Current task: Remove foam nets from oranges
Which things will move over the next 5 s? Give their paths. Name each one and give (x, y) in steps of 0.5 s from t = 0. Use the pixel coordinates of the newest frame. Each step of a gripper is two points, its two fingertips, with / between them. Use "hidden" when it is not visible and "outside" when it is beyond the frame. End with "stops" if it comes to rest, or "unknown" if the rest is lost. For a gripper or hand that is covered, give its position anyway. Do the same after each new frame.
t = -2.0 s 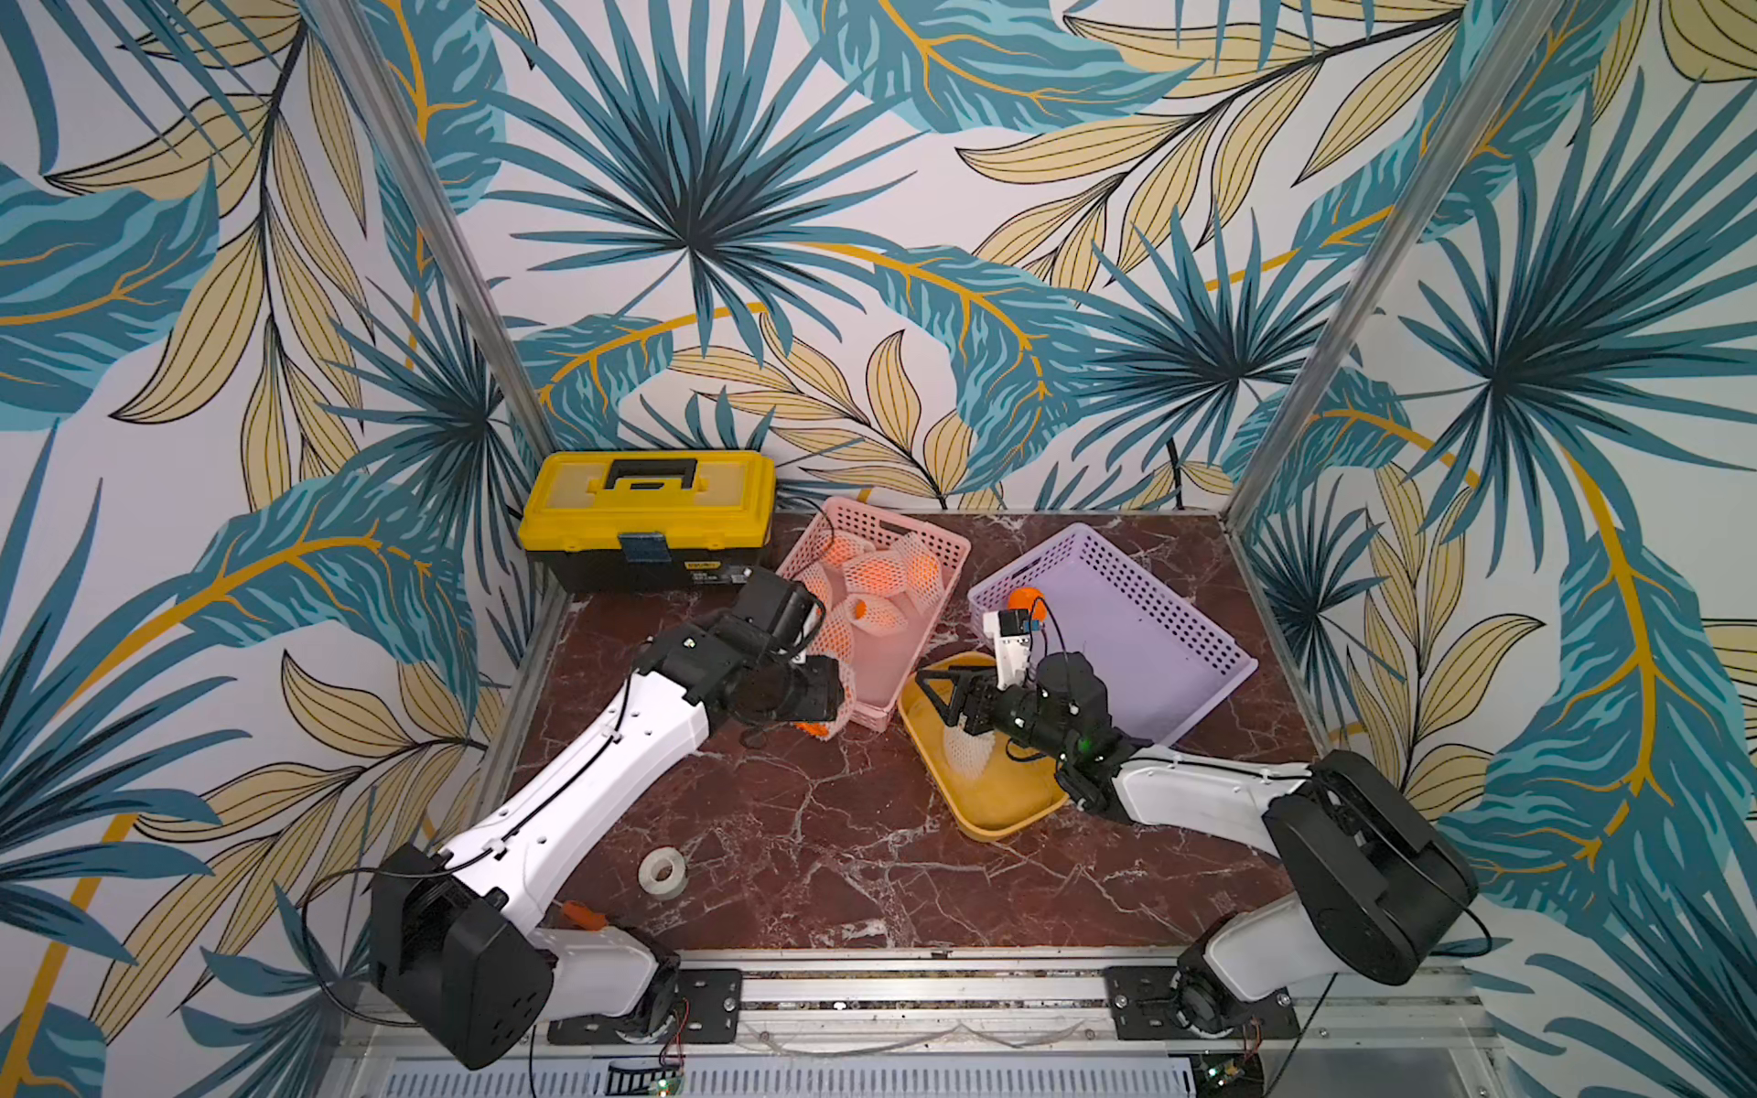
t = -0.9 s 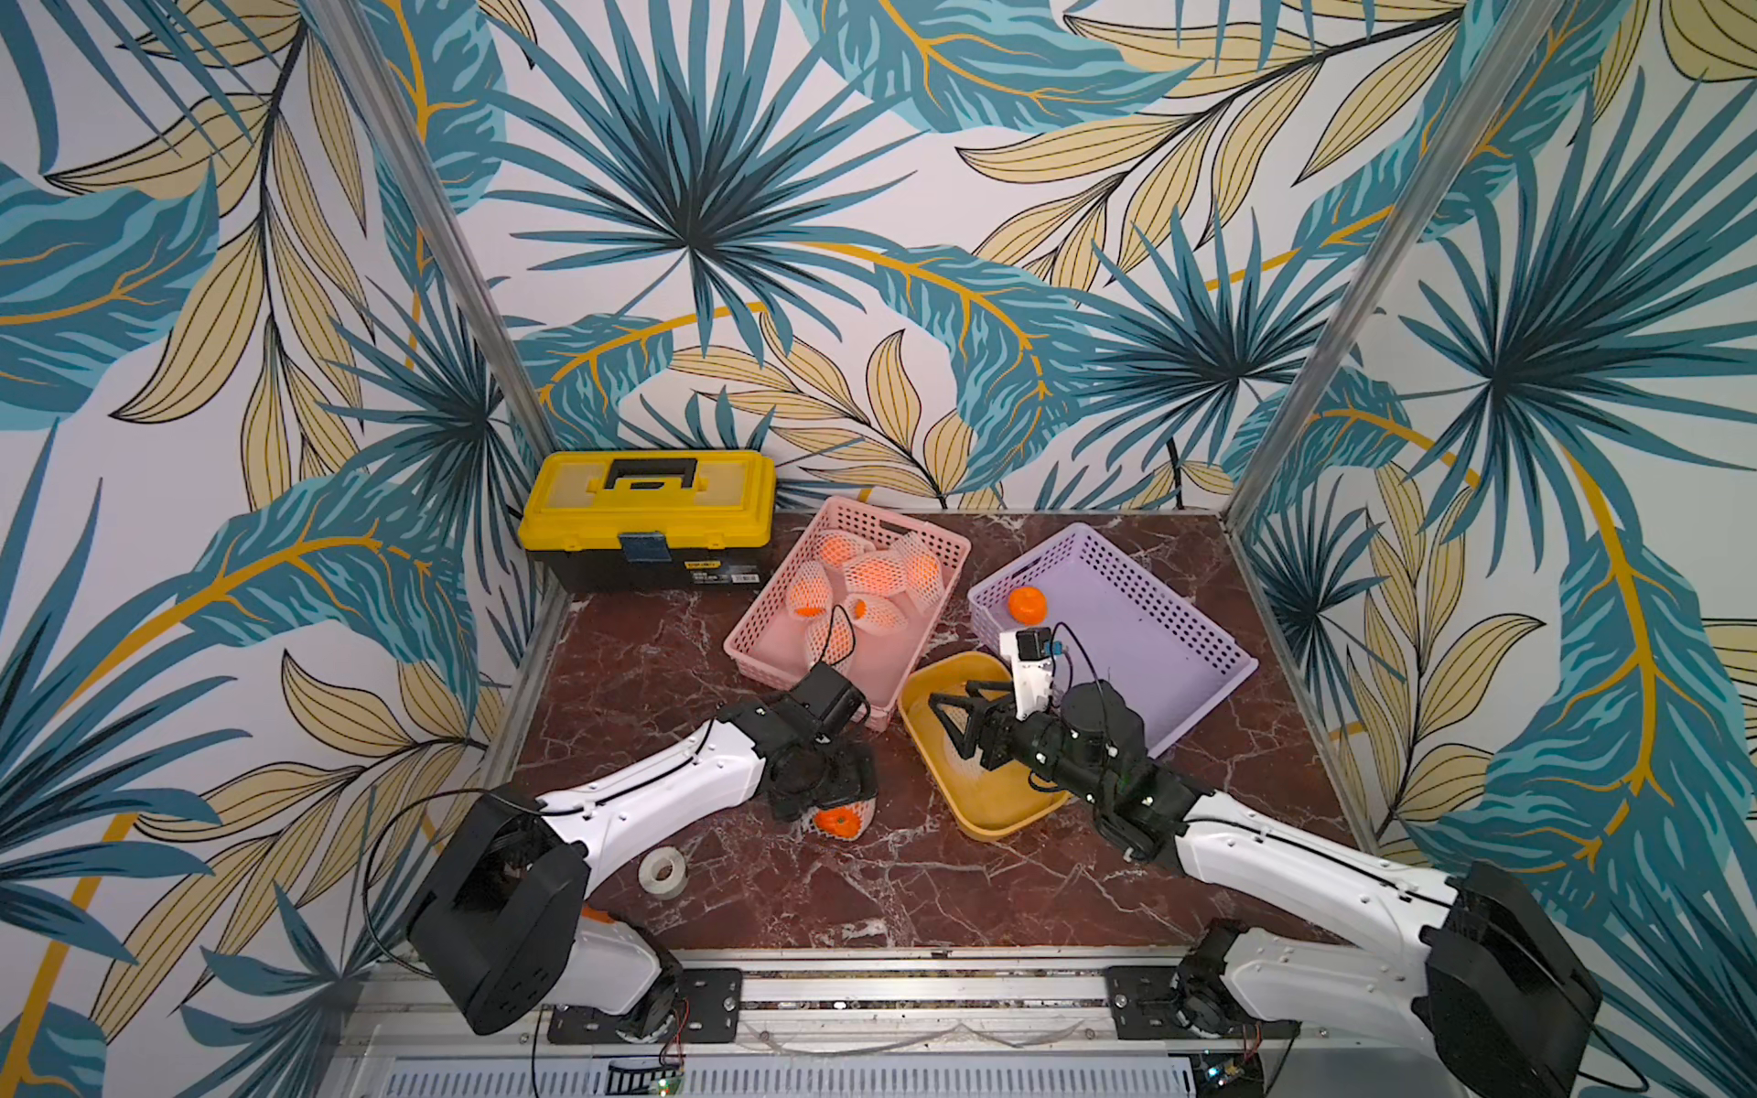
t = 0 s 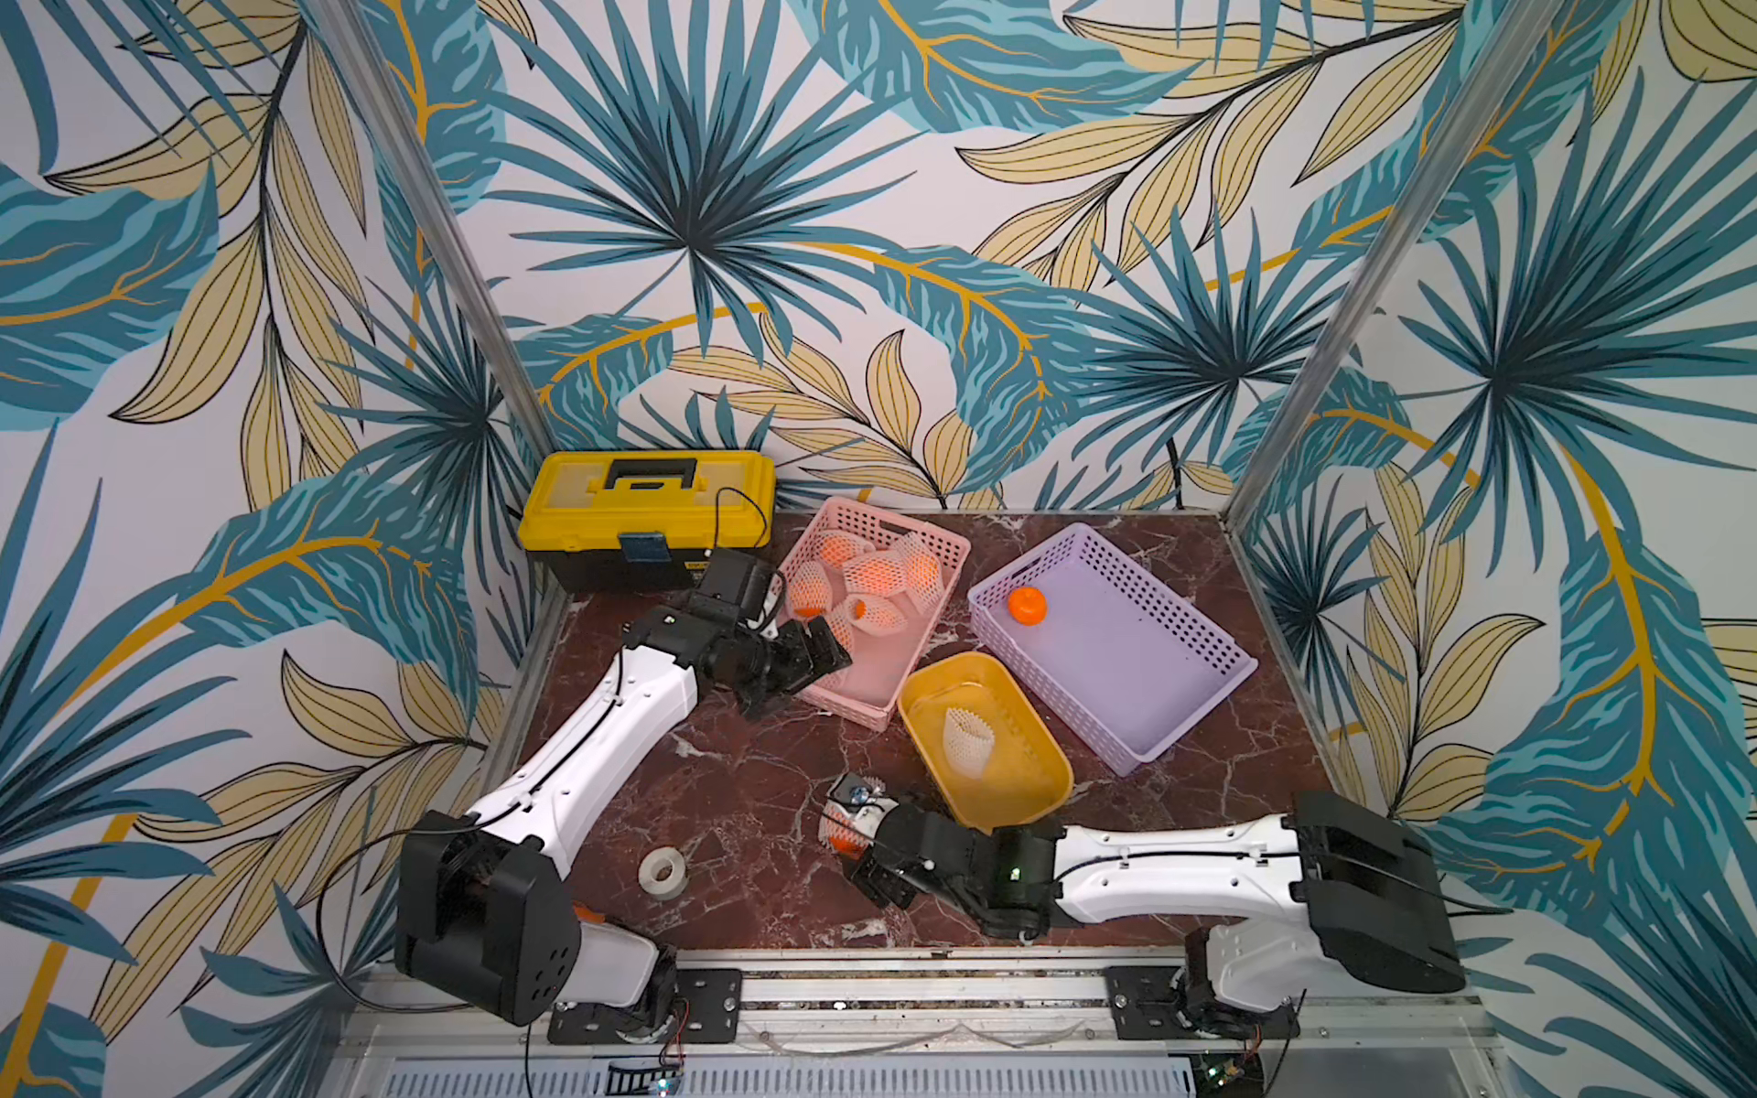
left gripper: (802, 689)/(843, 653) (761, 686)/(799, 651) (752, 708)/(796, 667) (741, 808)/(780, 735) (768, 866)/(788, 776) (779, 864)/(801, 786) (790, 857)/(812, 793) (794, 852)/(816, 795) (799, 841)/(821, 787) (803, 834)/(824, 782) (810, 829)/(827, 779)
right gripper: (832, 832)/(873, 895) (832, 821)/(895, 818) (829, 807)/(895, 799) (853, 780)/(860, 842) (854, 780)/(859, 843) (861, 783)/(864, 843) (865, 784)/(870, 843) (869, 791)/(875, 847) (860, 807)/(874, 856) (847, 818)/(875, 852) (826, 814)/(889, 801)

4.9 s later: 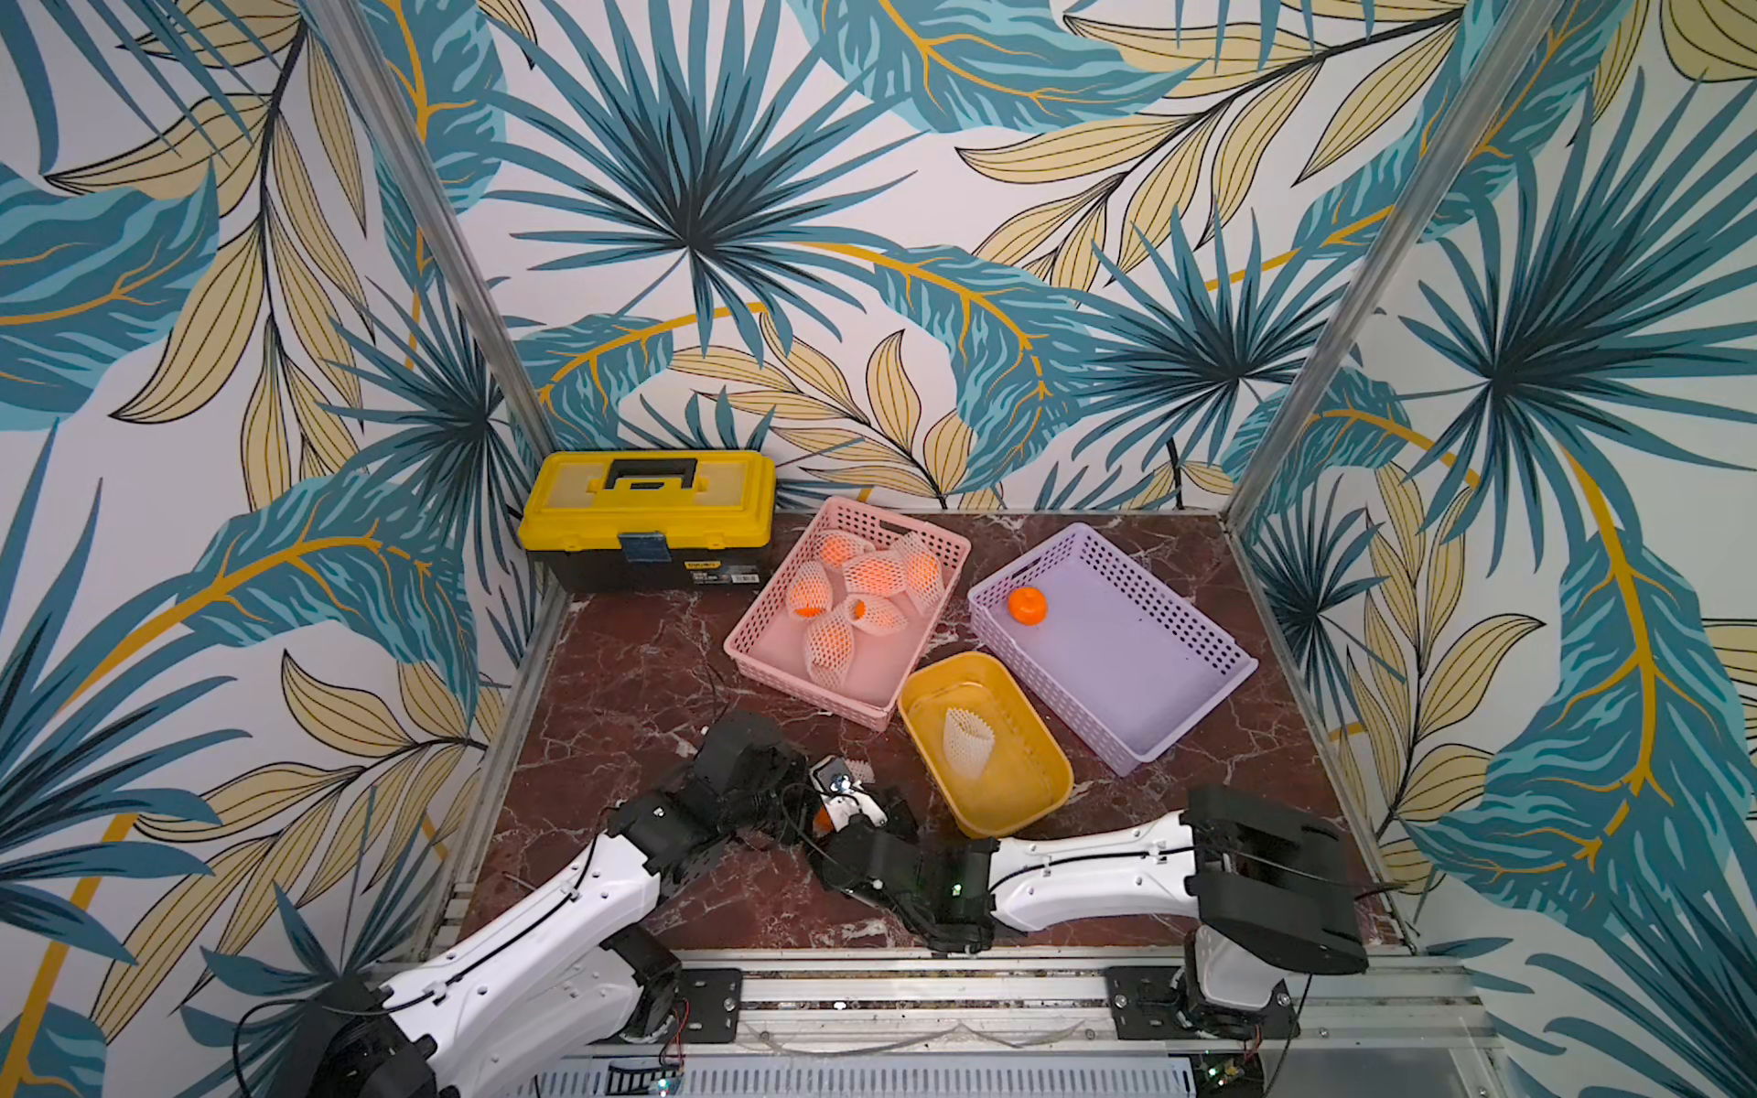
orange: (837, 807) (840, 807) (845, 803) (843, 812) (847, 820) (850, 821) (845, 821) (809, 848) (767, 845) (722, 829) (729, 826)
white foam net: (843, 793) (846, 796) (846, 796) (841, 805) (846, 813) (850, 817) (857, 812) (859, 808) (853, 798) (850, 785) (918, 758)
left gripper: (810, 829)/(826, 780) (810, 829)/(829, 774) (776, 854)/(806, 767) (782, 863)/(812, 770) (796, 837)/(839, 756) (809, 818)/(846, 765) (821, 807)/(848, 774) (834, 796)/(858, 772) (845, 788)/(865, 767) (856, 779)/(875, 756) (840, 733)/(852, 688)
right gripper: (824, 815)/(887, 799) (843, 807)/(900, 812) (856, 782)/(871, 831) (853, 792)/(867, 852) (855, 820)/(887, 874) (861, 828)/(896, 878) (863, 830)/(897, 873) (866, 824)/(896, 859) (855, 813)/(887, 848) (850, 798)/(888, 837) (918, 767)/(945, 807)

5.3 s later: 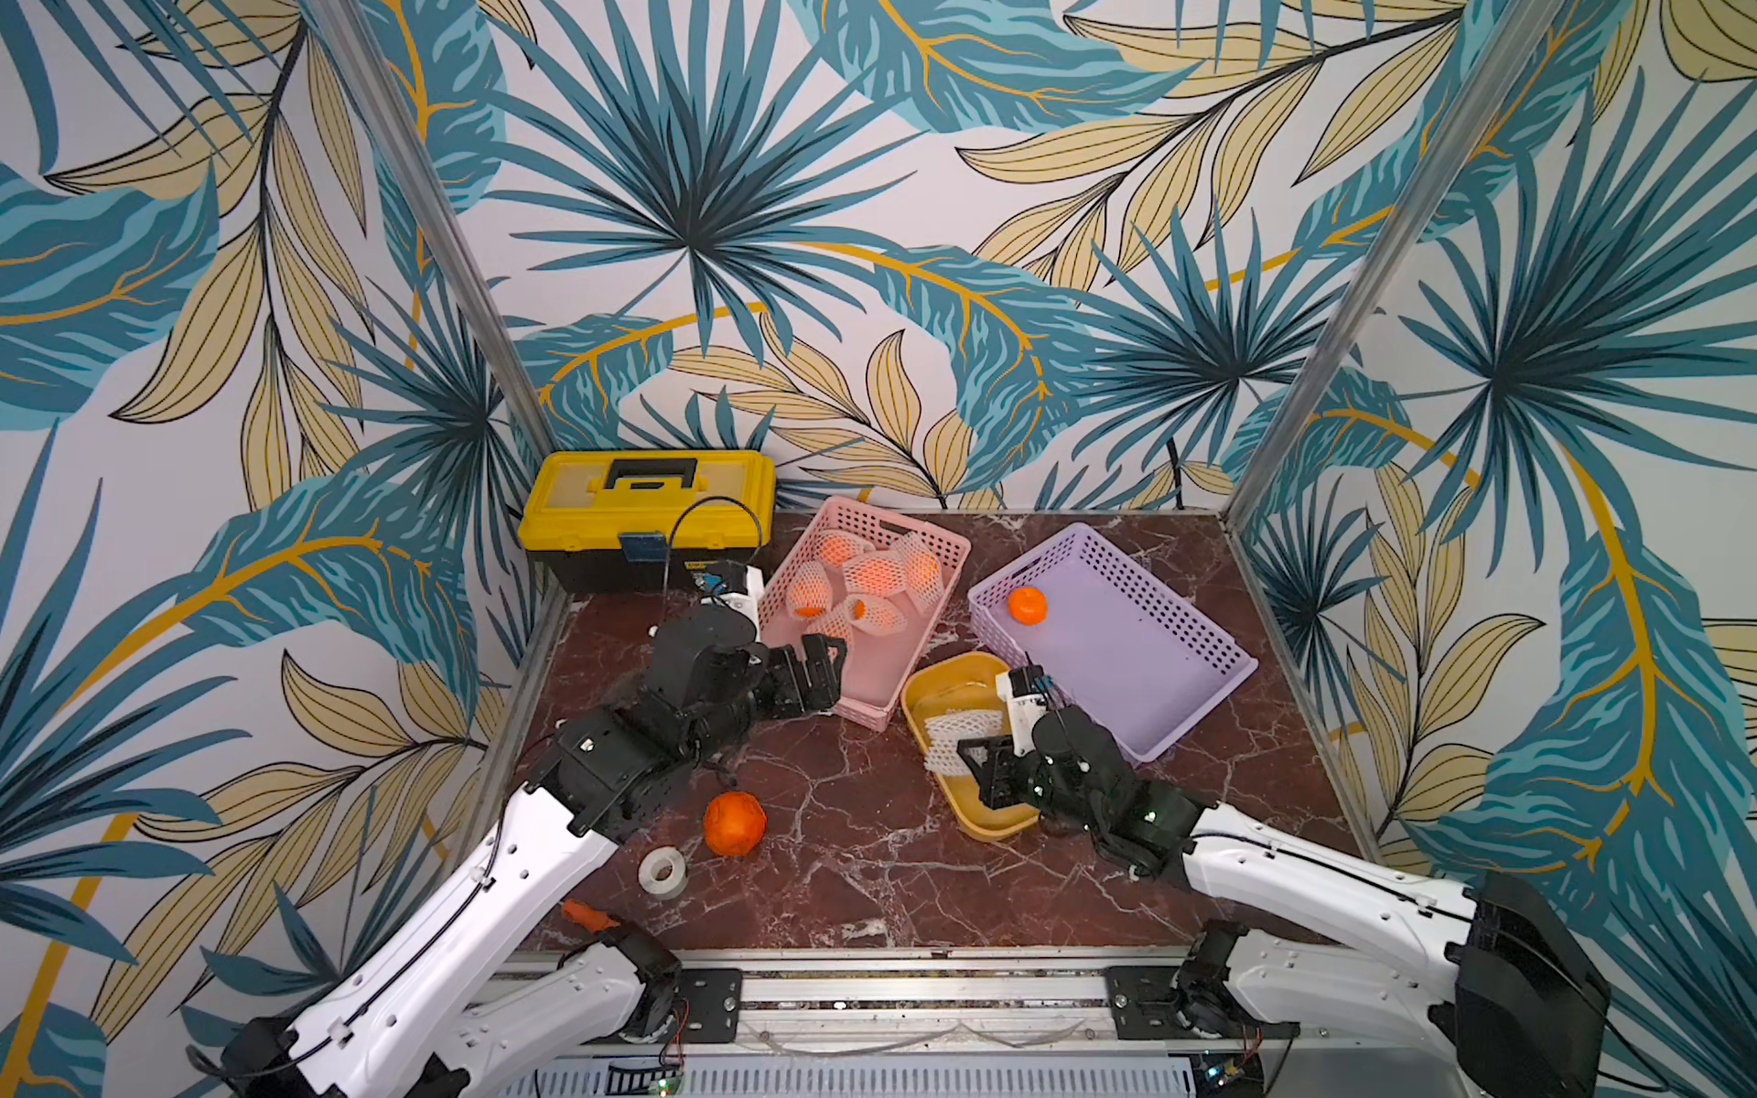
orange: (733, 823) (717, 829) (717, 829) (717, 829) (717, 829) (717, 829) (722, 827) (733, 824) (860, 694) (1003, 594) (1051, 598)
left gripper: (829, 703)/(837, 642) (769, 733)/(769, 672) (764, 733)/(764, 671) (763, 736)/(763, 673) (757, 763)/(773, 706) (706, 834)/(784, 794) (689, 847)/(773, 813) (702, 835)/(766, 810) (843, 721)/(878, 680) (1001, 621)/(1013, 575) (1051, 606)/(1061, 561)
right gripper: (964, 747)/(983, 788) (988, 703)/(996, 739) (977, 690)/(978, 724) (969, 678)/(970, 714) (948, 683)/(974, 726) (882, 724)/(928, 766) (896, 716)/(936, 764) (916, 706)/(949, 760) (1010, 668)/(1020, 728) (1092, 656)/(1085, 714) (1112, 660)/(1101, 714)

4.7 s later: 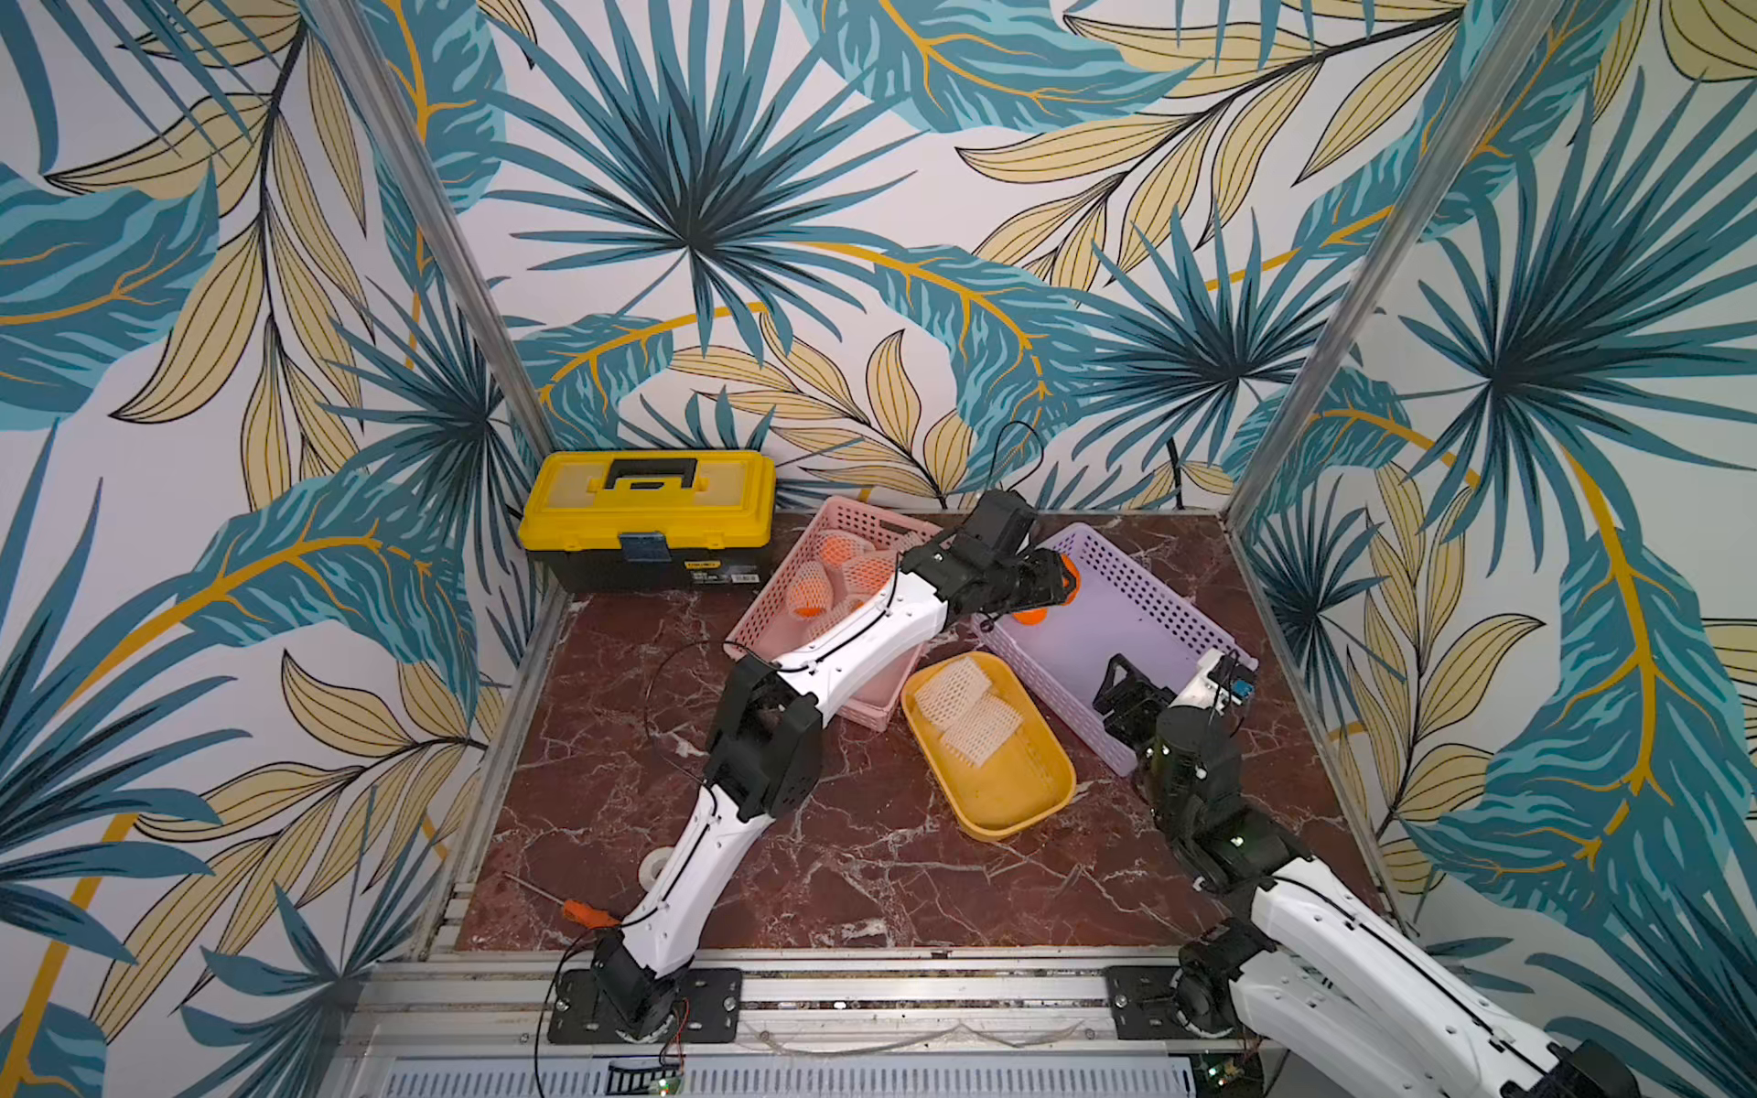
orange: (1051, 576) (1050, 616) (1049, 653) hidden hidden hidden hidden hidden hidden hidden hidden
orange: hidden hidden (829, 648) hidden (829, 648) (829, 647) (829, 646) (829, 645) (825, 625) (817, 653) (832, 771)
white foam net: hidden hidden (829, 651) hidden (829, 651) (829, 651) (829, 651) (829, 651) (827, 631) (820, 661) (834, 779)
left gripper: (1051, 601)/(1062, 557) (1051, 610)/(1060, 564) (1051, 616)/(1057, 570) (991, 593)/(1001, 549) (866, 594)/(886, 555) (815, 628)/(845, 594) (806, 640)/(852, 612) (796, 653)/(859, 631) (796, 636)/(853, 609) (788, 671)/(843, 633) (799, 792)/(848, 747)
right gripper: (1115, 659)/(1104, 714) (1109, 660)/(1099, 715) (1104, 662)/(1095, 716) (1084, 660)/(1081, 716) (1040, 661)/(1050, 717) (1021, 664)/(1038, 719) stops

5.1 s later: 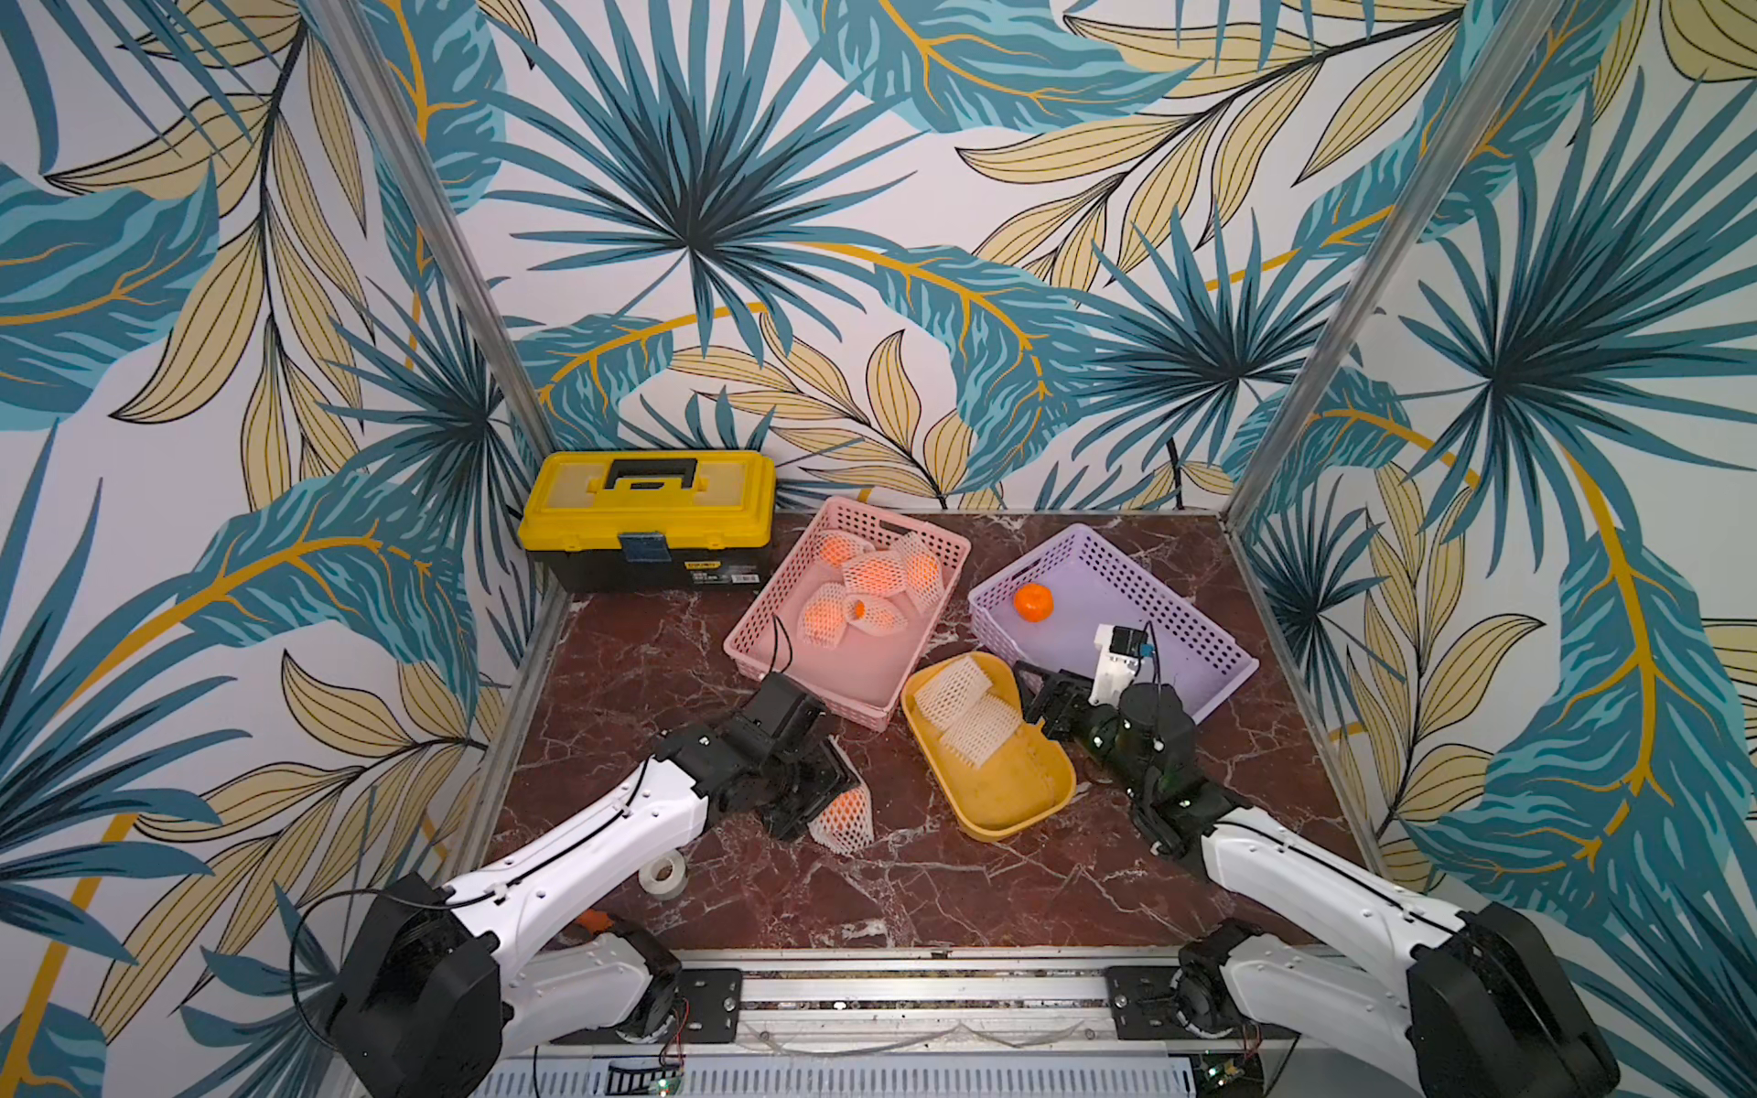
left gripper: (804, 829)/(851, 782) (796, 848)/(848, 793) (801, 826)/(859, 765) (806, 804)/(871, 736) (802, 799)/(873, 733) (795, 799)/(869, 733) (800, 801)/(870, 730) (807, 804)/(872, 727) (785, 780)/(848, 703) (766, 796)/(818, 711) (784, 813)/(821, 726)
right gripper: (1016, 664)/(1032, 719) (1013, 664)/(1029, 719) (965, 714)/(989, 767) (916, 763)/(948, 816) (895, 822)/(923, 866) (857, 846)/(889, 896) (846, 834)/(890, 863) (843, 812)/(900, 812) (843, 801)/(897, 808) (851, 790)/(862, 842) (850, 775)/(861, 823)

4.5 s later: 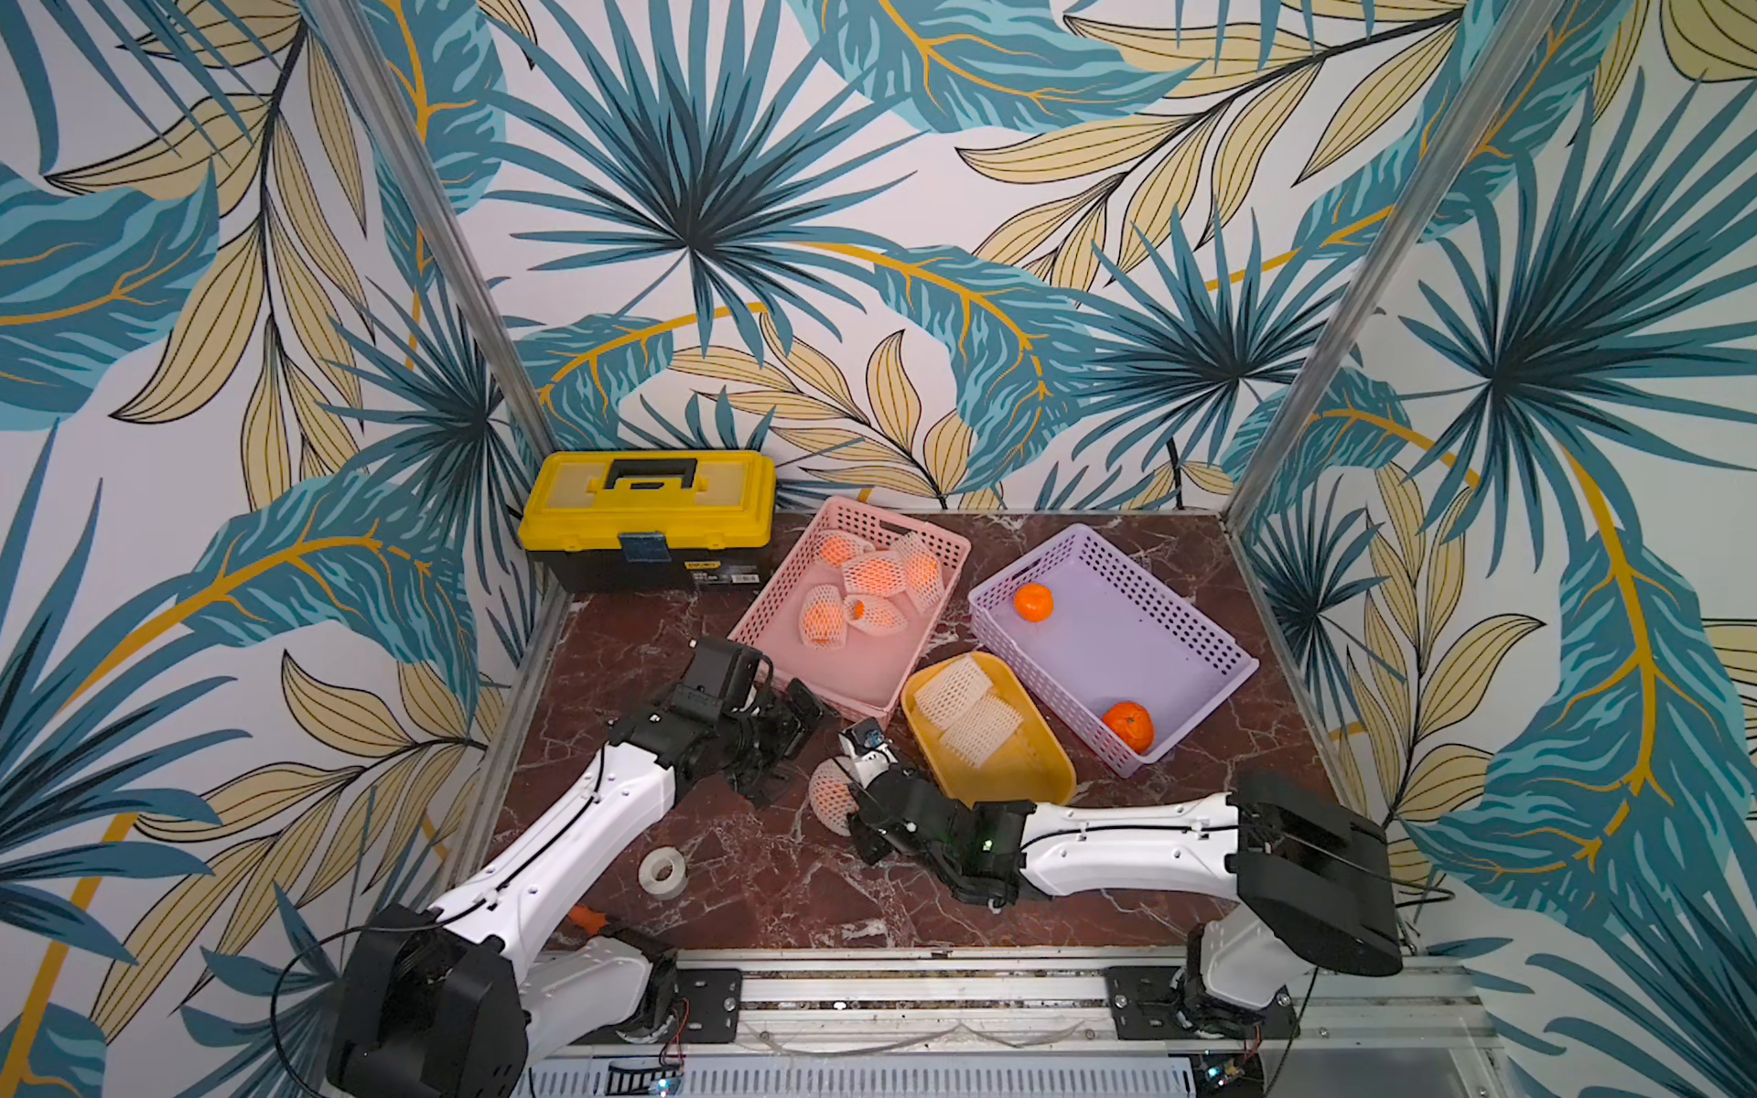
orange: (837, 793) (839, 789) (840, 783) (842, 769) (842, 761) (841, 758) (840, 755) (840, 755) (840, 755) (840, 755) hidden
white foam net: (837, 796) (839, 785) (841, 776) (844, 769) (874, 745) (928, 705) (983, 666) (1001, 701) (1014, 746) stops
left gripper: (766, 796)/(818, 711) (784, 813)/(821, 726) (798, 824)/(823, 737) (791, 815)/(818, 727) (784, 806)/(819, 722) (775, 799)/(827, 724) (767, 791)/(834, 725) (768, 793)/(838, 727) (770, 795)/(841, 729) (766, 783)/(834, 721) (747, 739)/(802, 689)
right gripper: (851, 791)/(862, 843) (850, 775)/(861, 823) (849, 763)/(862, 806) (854, 761)/(873, 799) (886, 739)/(907, 773) (942, 698)/(961, 728) (999, 657)/(1016, 683) (1026, 692)/(1042, 718) (1050, 735)/(1065, 762) (1028, 748)/(1042, 781) (925, 744)/(934, 785)

